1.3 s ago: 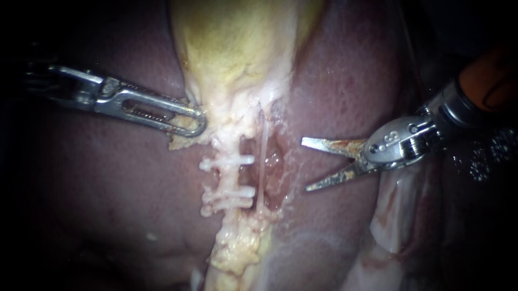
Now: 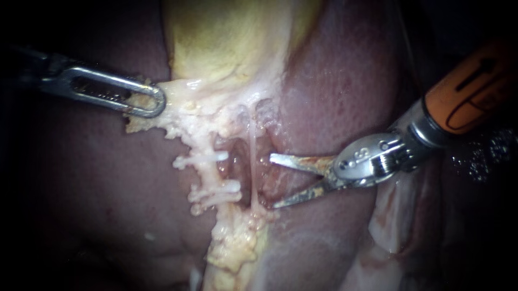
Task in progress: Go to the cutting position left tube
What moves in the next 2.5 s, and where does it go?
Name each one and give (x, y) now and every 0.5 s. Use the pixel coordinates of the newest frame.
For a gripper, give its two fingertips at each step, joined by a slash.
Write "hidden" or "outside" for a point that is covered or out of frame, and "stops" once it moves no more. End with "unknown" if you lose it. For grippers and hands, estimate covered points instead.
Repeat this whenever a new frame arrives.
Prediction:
pale tube with white clips: (210, 173) (211, 173) (211, 173) (211, 173) (209, 173) (197, 175)
right gripper: (270, 158)/(273, 206) (244, 156)/(245, 200) (236, 156)/(241, 197) (221, 164)/(221, 205) (209, 168)/(196, 206) (190, 171)/(168, 207)

